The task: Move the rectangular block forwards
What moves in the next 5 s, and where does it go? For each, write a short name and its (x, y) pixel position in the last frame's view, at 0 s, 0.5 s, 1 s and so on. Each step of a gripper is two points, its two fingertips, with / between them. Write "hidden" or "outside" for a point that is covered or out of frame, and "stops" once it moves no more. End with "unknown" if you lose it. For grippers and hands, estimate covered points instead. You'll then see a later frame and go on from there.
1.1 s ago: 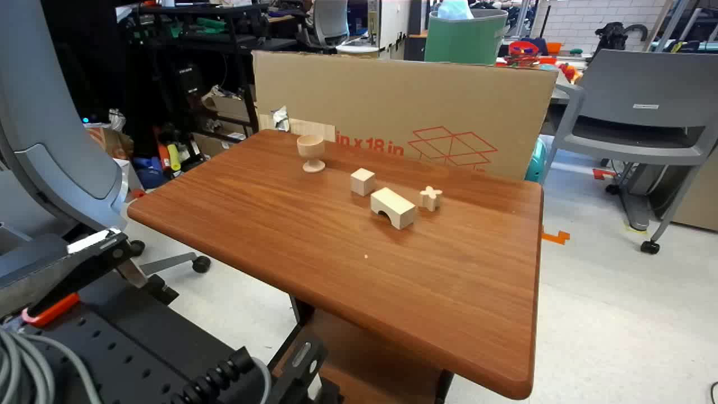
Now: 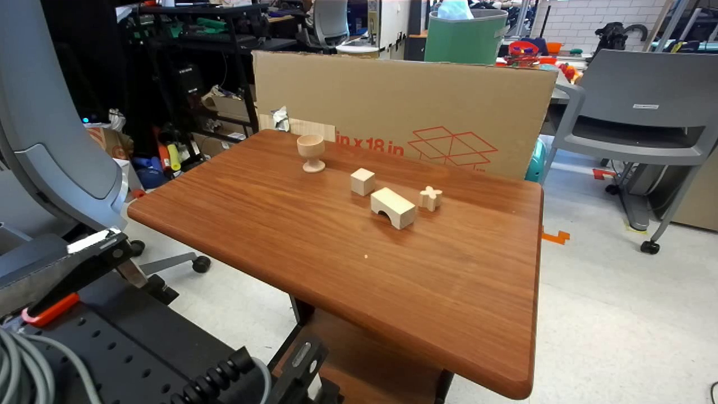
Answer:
gripper: outside outside outside (339, 91)/(285, 71) (372, 141)/(325, 118) (394, 169)/(351, 143) (402, 193)/(362, 166) (406, 203)/(367, 177) (413, 210)/(372, 186) (415, 212)/(373, 191) (411, 212)/(382, 197)

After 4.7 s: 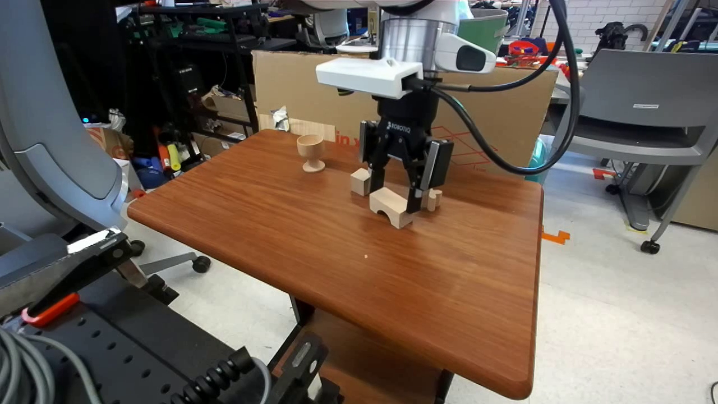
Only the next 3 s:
wooden arch block: (392, 208) (376, 206) (354, 205) (299, 202) (285, 205) (291, 211) (291, 211)
gripper: (412, 213)/(377, 195) (412, 212)/(382, 197) (376, 208)/(344, 196) (317, 200)/(283, 193) (306, 204)/(272, 199) (324, 207)/(277, 201) (336, 157)/(281, 154)

